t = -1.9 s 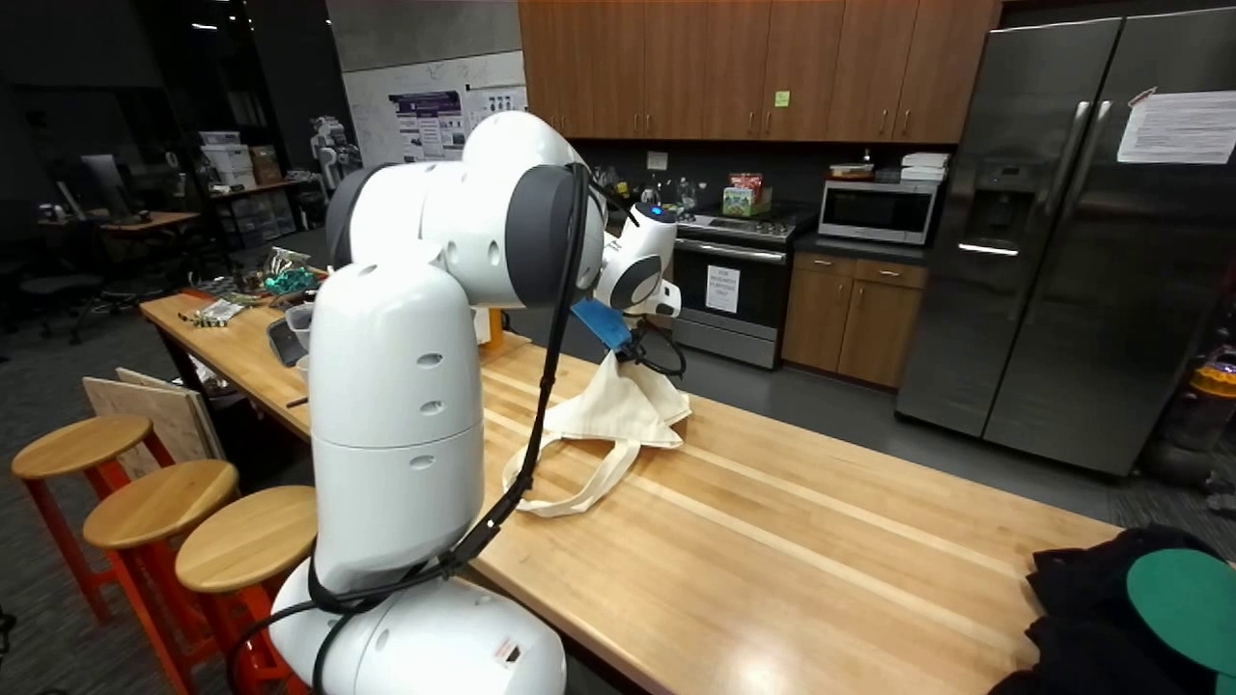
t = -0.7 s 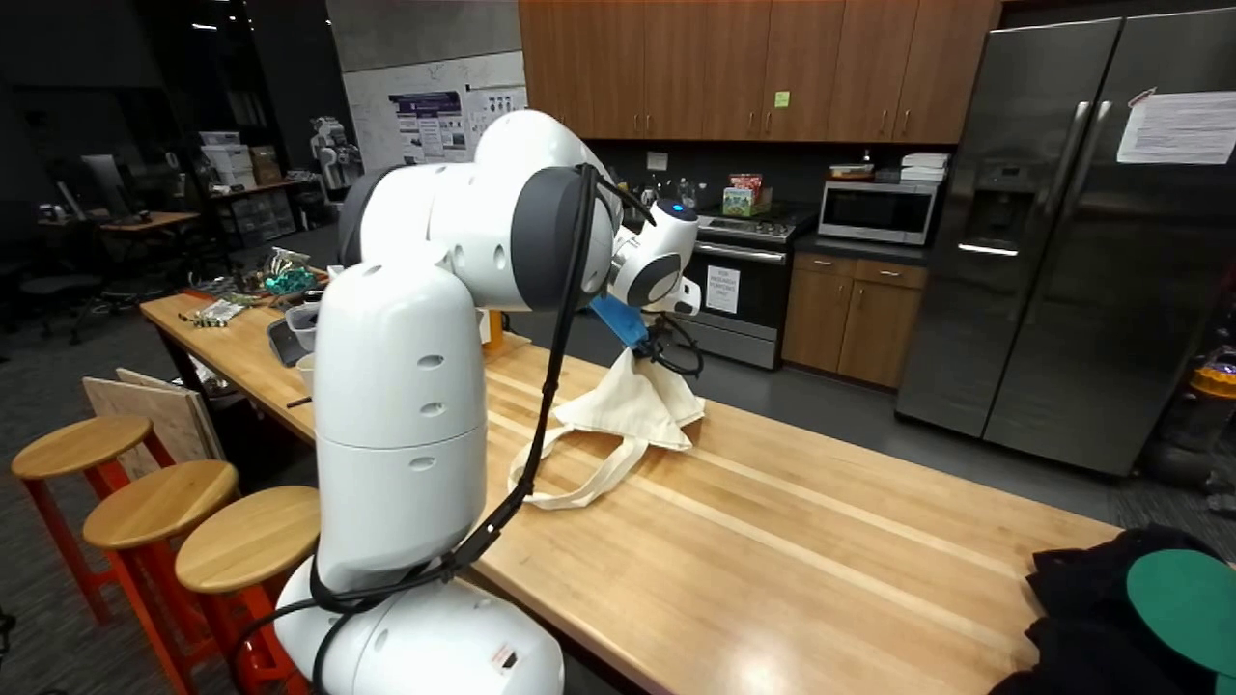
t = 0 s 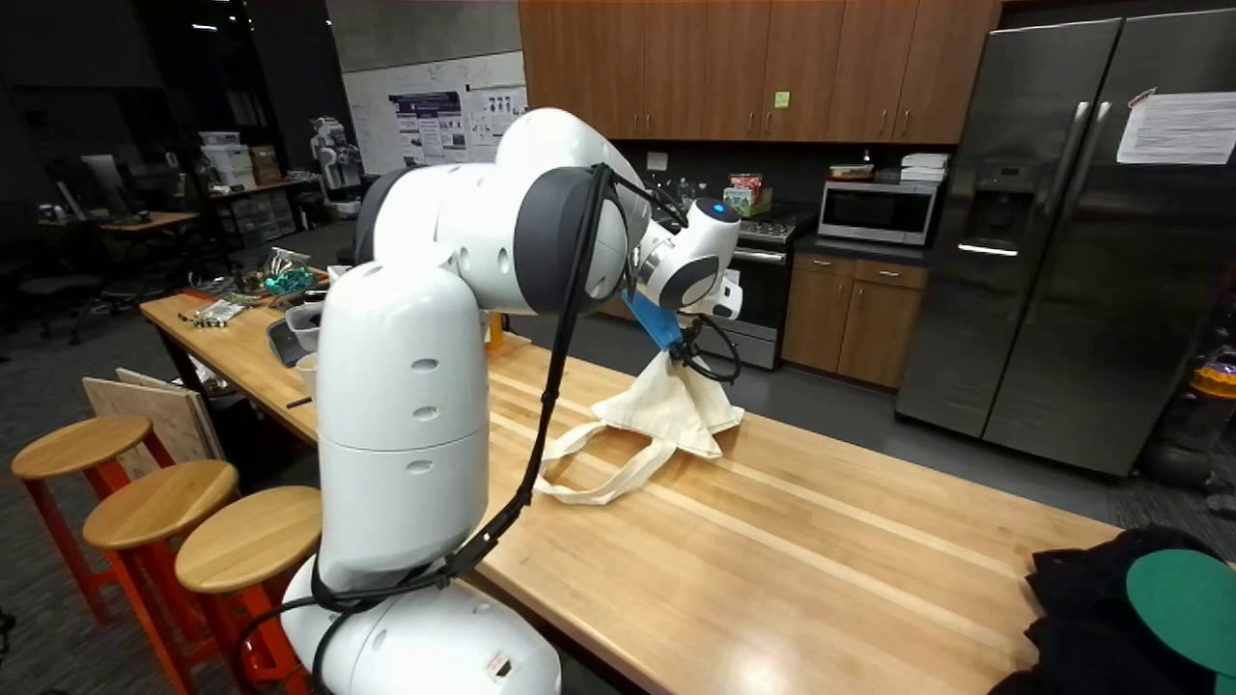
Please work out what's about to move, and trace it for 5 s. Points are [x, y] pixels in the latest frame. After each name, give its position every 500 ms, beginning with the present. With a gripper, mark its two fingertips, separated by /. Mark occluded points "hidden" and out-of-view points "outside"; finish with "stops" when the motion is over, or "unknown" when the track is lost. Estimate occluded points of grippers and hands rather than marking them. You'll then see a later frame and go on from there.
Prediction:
cream canvas tote bag: [659, 415] [700, 415] [720, 418] [732, 421] stops
gripper: [666, 362]/[665, 361] [712, 355]/[711, 354] [748, 358]/[748, 356] stops

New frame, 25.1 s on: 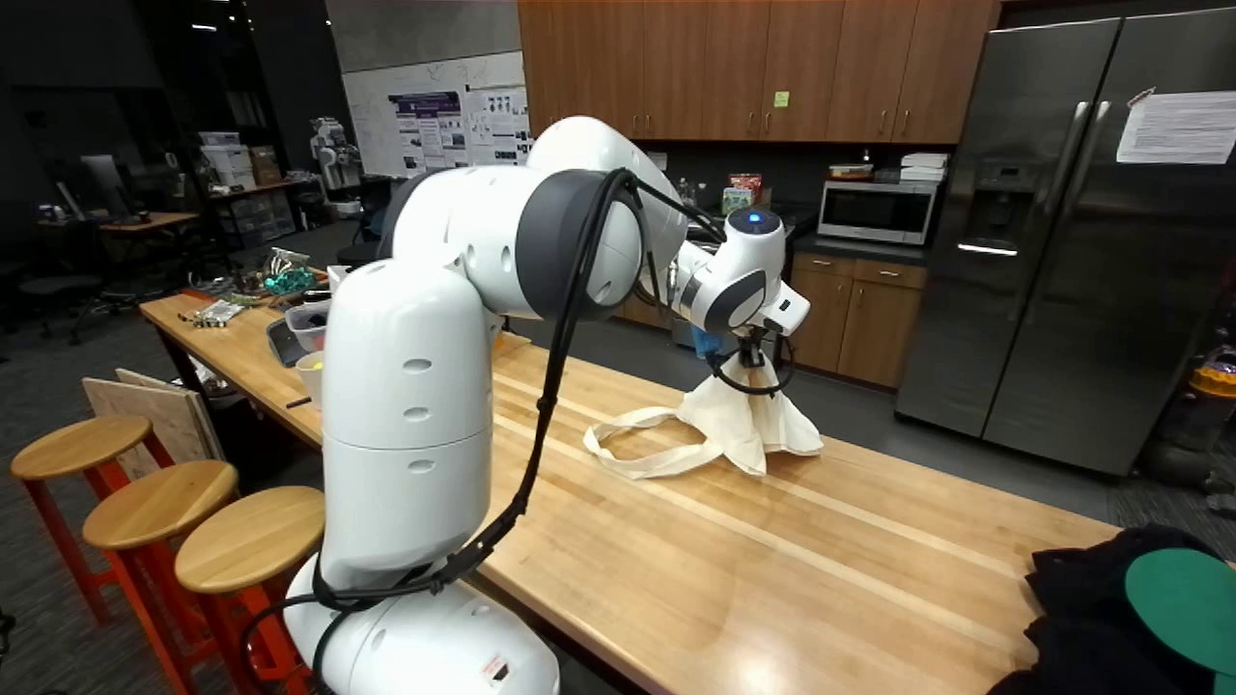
cream canvas tote bag: [734, 423] [733, 425] [720, 425] [697, 422] [673, 419] [658, 417] [655, 415] [696, 421] [740, 430] [780, 442] [813, 454]
gripper: [747, 366]/[747, 364] [746, 367]/[746, 366] [733, 368]/[733, 367] [707, 365]/[707, 364] [681, 364]/[680, 363] [660, 362]/[660, 361] [664, 362]/[663, 361] [711, 367]/[710, 366] [754, 375]/[753, 374] [797, 385]/[797, 383] [842, 408]/[841, 406]

